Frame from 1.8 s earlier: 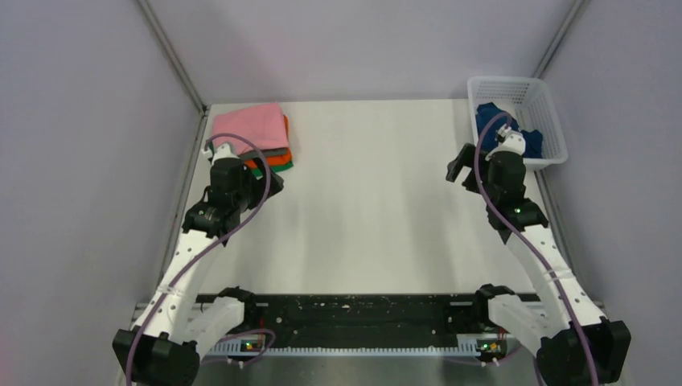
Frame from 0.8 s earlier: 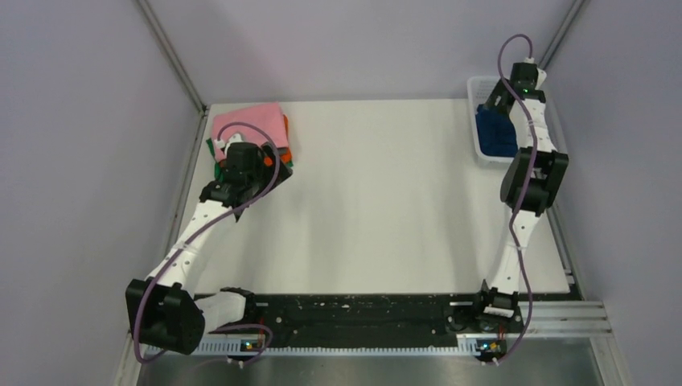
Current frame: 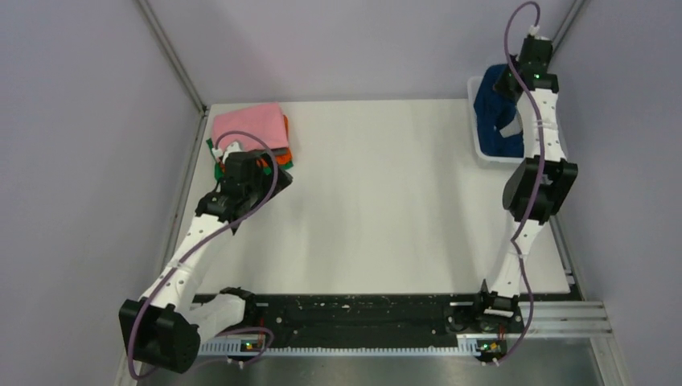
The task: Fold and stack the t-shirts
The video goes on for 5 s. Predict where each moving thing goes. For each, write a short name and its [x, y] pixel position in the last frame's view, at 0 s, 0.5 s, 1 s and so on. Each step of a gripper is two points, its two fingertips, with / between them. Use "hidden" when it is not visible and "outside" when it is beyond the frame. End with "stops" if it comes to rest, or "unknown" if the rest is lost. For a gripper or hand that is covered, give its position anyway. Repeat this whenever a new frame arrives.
navy blue t-shirt: [501, 115] [419, 154] [382, 184] [388, 192] [388, 192] [386, 197] [379, 197] [365, 191] [350, 196] [362, 144] [360, 177]
robot's left gripper: [266, 193]/[290, 176] [254, 201]/[279, 183] [266, 206]/[291, 191] [292, 181]/[314, 169] [307, 174]/[322, 166] [318, 183]/[318, 183] [305, 199]/[305, 199] [262, 134]/[262, 134] [206, 113]/[206, 113] [240, 96]/[240, 96] [217, 120]/[217, 120]
robot's right gripper: [495, 88]/[495, 88] [400, 81]/[400, 81] [432, 192]/[457, 195] [417, 174]/[445, 176] [413, 179]/[441, 182] [434, 193]/[457, 200] [441, 200]/[441, 200] [488, 142]/[488, 142] [513, 125]/[513, 125] [487, 109]/[487, 109] [505, 146]/[505, 146]

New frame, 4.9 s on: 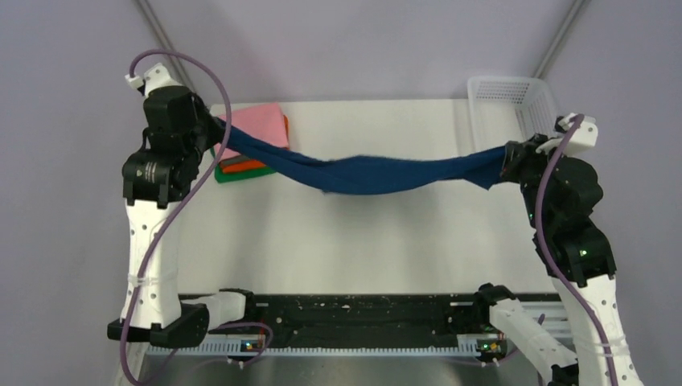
navy blue t-shirt: [360, 171] [360, 216] [360, 225] [360, 225] [360, 225] [361, 225] [362, 225] [363, 225] [365, 224] [358, 197] [346, 165]
robot's left gripper: [217, 120]/[217, 120] [255, 151]/[272, 142] [273, 211]/[303, 201] [288, 273]/[310, 268] [303, 272]/[320, 268] [310, 263]/[310, 263] [309, 241]/[309, 241] [307, 235]/[307, 235] [301, 236]/[301, 236] [278, 165]/[278, 165] [203, 129]/[203, 129]
robot's right gripper: [509, 141]/[509, 141] [469, 181]/[470, 182] [453, 190]/[483, 204] [458, 210]/[485, 227] [457, 213]/[485, 229] [460, 216]/[489, 231] [474, 217]/[498, 234] [469, 195]/[483, 209] [472, 197]/[472, 197] [500, 136]/[500, 136] [584, 81]/[584, 81]

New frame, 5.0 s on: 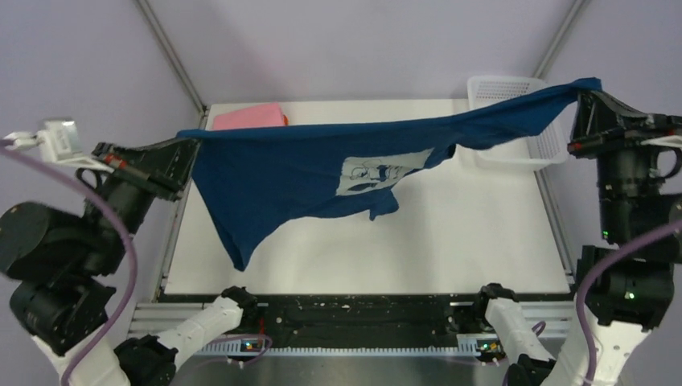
navy blue t-shirt: [346, 165] [389, 201] [380, 222] [375, 233] [375, 234] [373, 232] [372, 228] [372, 226] [372, 225] [374, 201] [375, 190]
robot's left gripper: [201, 130]/[201, 130] [208, 129]/[208, 129] [275, 143]/[295, 133] [275, 169]/[302, 155] [290, 226]/[317, 215] [288, 238]/[314, 226] [282, 240]/[309, 230] [283, 220]/[311, 210] [292, 219]/[319, 209] [290, 192]/[316, 183] [287, 192]/[315, 183]
robot's right gripper: [586, 81]/[586, 81] [621, 75]/[621, 75] [482, 119]/[486, 121] [459, 124]/[488, 132] [428, 177]/[454, 185] [416, 164]/[438, 174] [383, 124]/[405, 130] [397, 144]/[422, 147] [420, 209]/[447, 215] [419, 157]/[445, 163] [421, 164]/[450, 167]

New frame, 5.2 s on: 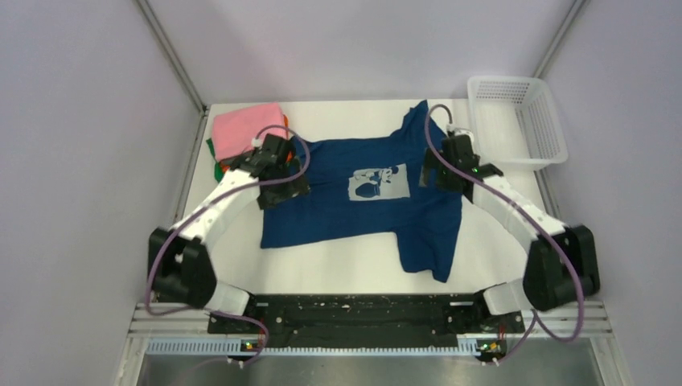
navy blue t-shirt: [375, 190] [375, 190] [375, 190] [375, 190] [375, 190] [375, 186] [375, 175] [391, 193] [394, 220] [376, 242] [375, 238]
robot's left gripper: [275, 204]/[304, 194] [250, 261]/[269, 244] [267, 250]/[269, 247] [269, 246]/[269, 246] [269, 246]/[269, 246] [268, 242]/[268, 242] [261, 179]/[261, 179] [211, 130]/[211, 130] [200, 149]/[200, 149] [267, 148]/[267, 148] [286, 163]/[286, 163]
robot's right gripper: [426, 179]/[456, 184] [436, 206]/[465, 215] [442, 215]/[472, 224] [440, 250]/[464, 259] [434, 268]/[449, 274] [439, 264]/[439, 264] [473, 159]/[473, 159] [601, 103]/[601, 103] outside [492, 106]/[492, 106] [446, 146]/[446, 146]

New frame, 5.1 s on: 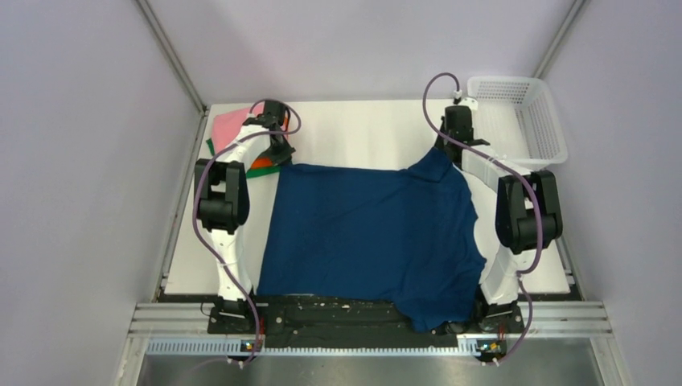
robot's left gripper: [286, 163]/[286, 163] [278, 157]/[288, 150] [285, 163]/[309, 149] [293, 214]/[320, 205] [293, 224]/[319, 214] stops
robot's right gripper: [443, 140]/[443, 140] [447, 125]/[448, 125] [424, 145]/[446, 151] [424, 176]/[435, 180] [423, 165]/[433, 168] [428, 158]/[434, 160] [428, 158]/[430, 158] [431, 162]/[437, 163] [431, 163]/[438, 165] [429, 164]/[433, 165] [429, 155]/[429, 155]

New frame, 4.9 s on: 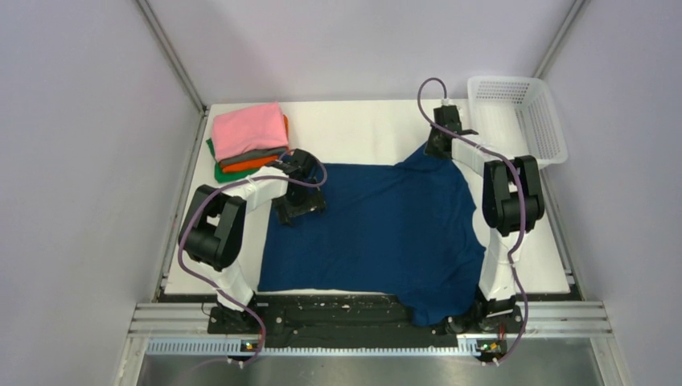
navy blue t-shirt: [377, 231] [377, 231] [377, 230] [378, 223] [379, 207] [379, 208] [379, 208] [377, 219] [375, 231] stops
robot's left gripper: [293, 224]/[319, 214] [293, 224]/[319, 214] [293, 224]/[319, 214] [292, 224]/[319, 214] [292, 223]/[318, 214] [292, 223]/[318, 214] [291, 224]/[318, 214] [284, 238]/[312, 228] [286, 232]/[314, 222] stops
robot's right gripper: [429, 154]/[429, 154] [428, 163]/[436, 165] [425, 159]/[425, 159] [424, 139]/[424, 139] [417, 118]/[417, 118] [406, 105]/[416, 108] [424, 163]/[434, 164] [449, 216]/[459, 220] [418, 183]/[431, 185] [413, 166]/[425, 169] [387, 121]/[400, 123]

